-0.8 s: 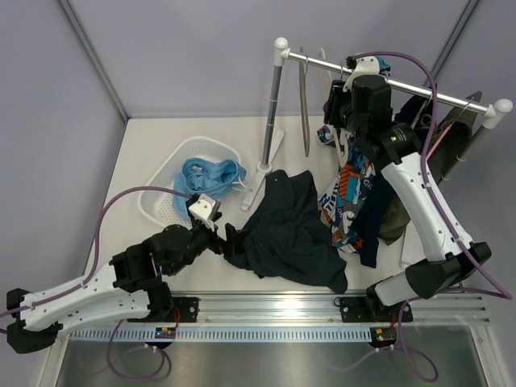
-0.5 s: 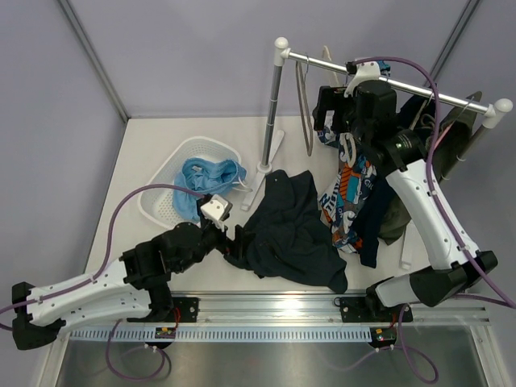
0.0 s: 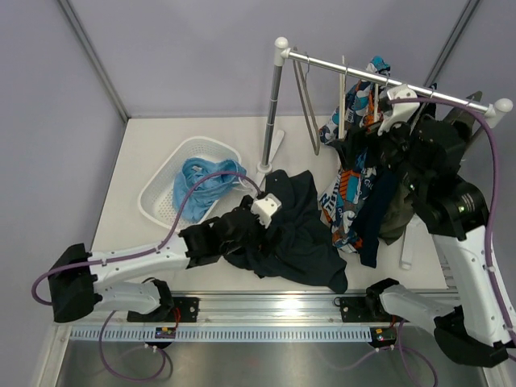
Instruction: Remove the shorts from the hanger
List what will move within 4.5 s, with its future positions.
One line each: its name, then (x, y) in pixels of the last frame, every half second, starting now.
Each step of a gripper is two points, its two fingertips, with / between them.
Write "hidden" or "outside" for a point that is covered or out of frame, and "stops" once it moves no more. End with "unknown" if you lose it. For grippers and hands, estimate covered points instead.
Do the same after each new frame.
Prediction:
black shorts: (290, 235) (290, 235) (287, 238) (226, 168) (192, 144) (202, 178) (206, 185) stops
grey hanger: (306, 103) (305, 103) (301, 103) (303, 103) (303, 102) (298, 100) stops
robot's left gripper: (260, 218)/(281, 238) (277, 228)/(293, 245) (276, 234)/(277, 234) (206, 133)/(206, 133) (160, 99)/(161, 99) (194, 167)/(194, 167) (194, 191)/(213, 190) (178, 164)/(206, 162) (166, 164)/(195, 163) (163, 165)/(192, 163)
robot's right gripper: (336, 140)/(369, 126) (348, 160)/(381, 140) (346, 161)/(379, 140) (348, 155)/(382, 135) (346, 153)/(379, 134) (341, 160)/(371, 139) (324, 195)/(343, 168) (320, 212)/(335, 185) (319, 210)/(336, 185) (327, 188)/(353, 175)

